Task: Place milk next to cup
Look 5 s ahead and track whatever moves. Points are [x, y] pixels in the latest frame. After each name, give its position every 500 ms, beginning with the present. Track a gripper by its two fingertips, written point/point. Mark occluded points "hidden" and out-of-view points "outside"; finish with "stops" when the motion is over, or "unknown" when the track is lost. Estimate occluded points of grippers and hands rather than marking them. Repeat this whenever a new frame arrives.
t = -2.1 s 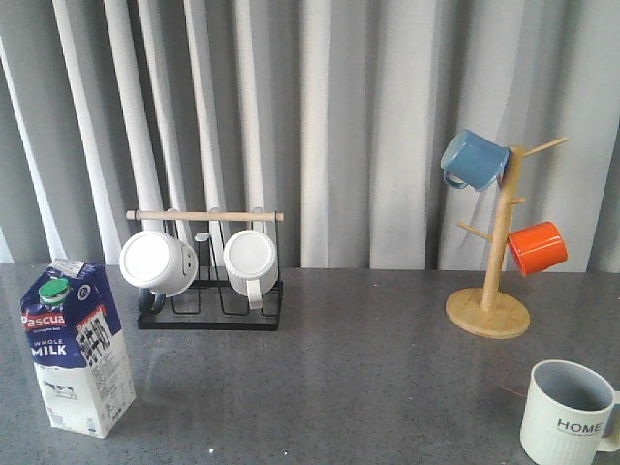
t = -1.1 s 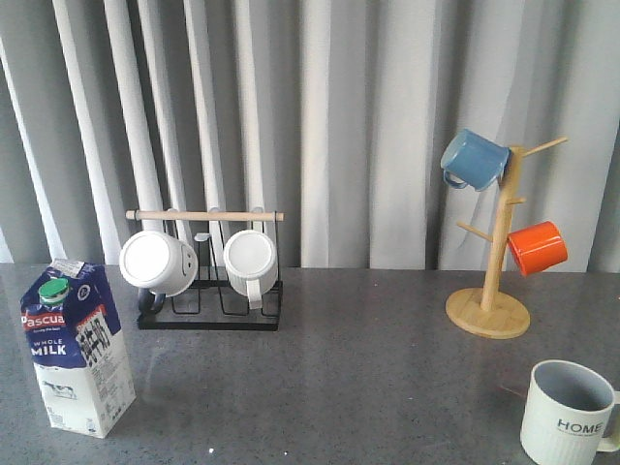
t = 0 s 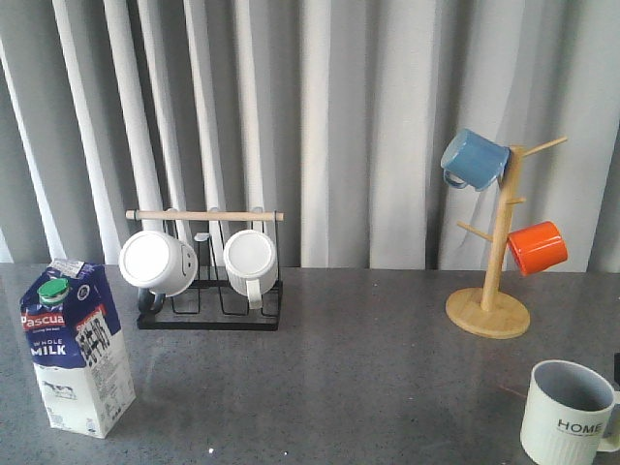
white HOME mug: [572, 415] [572, 415] [572, 415] [572, 415] [572, 415] [572, 415] [566, 411] [543, 397] [472, 398] [402, 399] [363, 400]
robot's right gripper: outside outside outside outside outside outside outside [591, 401]/[594, 401] [432, 366]/[435, 366] [406, 400]/[408, 400] [402, 402]/[416, 401]

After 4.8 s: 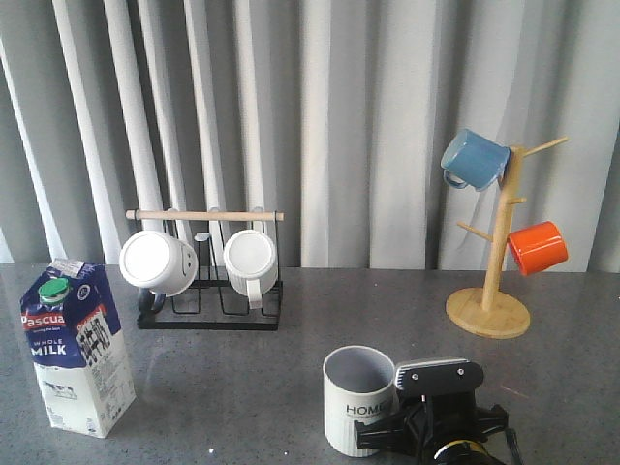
blue and white milk carton: [78, 348] [78, 348] [78, 348] [78, 348] [78, 348] [78, 348] [78, 348] [78, 348] [78, 348] [78, 341] [41, 252]
robot's left gripper: outside outside outside outside outside outside outside/[22, 201] [11, 278]/[77, 277] [35, 315]/[95, 313] [52, 310]/[81, 308] outside/[11, 206]
robot's right gripper: [406, 398]/[411, 398] [410, 410]/[429, 407] [530, 316]/[553, 310] outside outside stops

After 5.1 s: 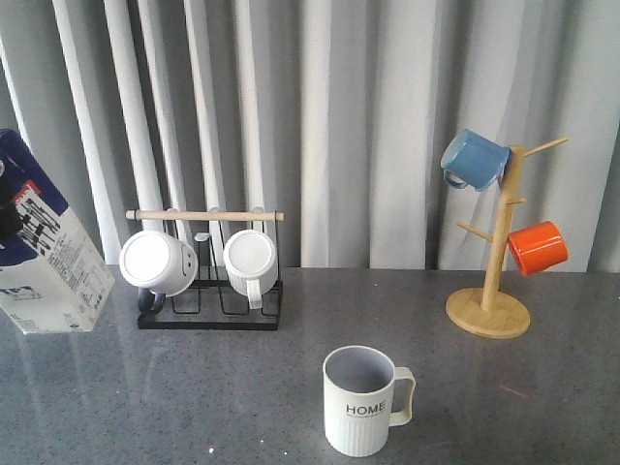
blue and white milk carton: [34, 235] [106, 242] [240, 329] [267, 353] [270, 368] [270, 368] [268, 367] [272, 368] stops
robot's left gripper: outside/[3, 200] [59, 206]/[94, 199] [210, 290]/[242, 286] [247, 311]/[278, 310] [257, 329]/[288, 329] [257, 328]/[288, 328] [254, 328]/[284, 327] [263, 331]/[308, 334] [253, 327]/[301, 329] [253, 327]/[301, 329] [249, 318]/[306, 320]

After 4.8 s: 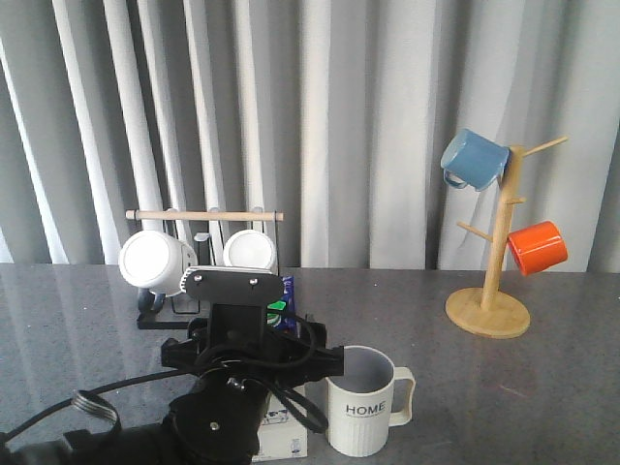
robot's left gripper: [252, 323]/[308, 325] [250, 315]/[307, 316] [229, 264]/[289, 261] [134, 124]/[139, 122] [130, 32]/[130, 32] [258, 358]/[258, 358] outside outside stops

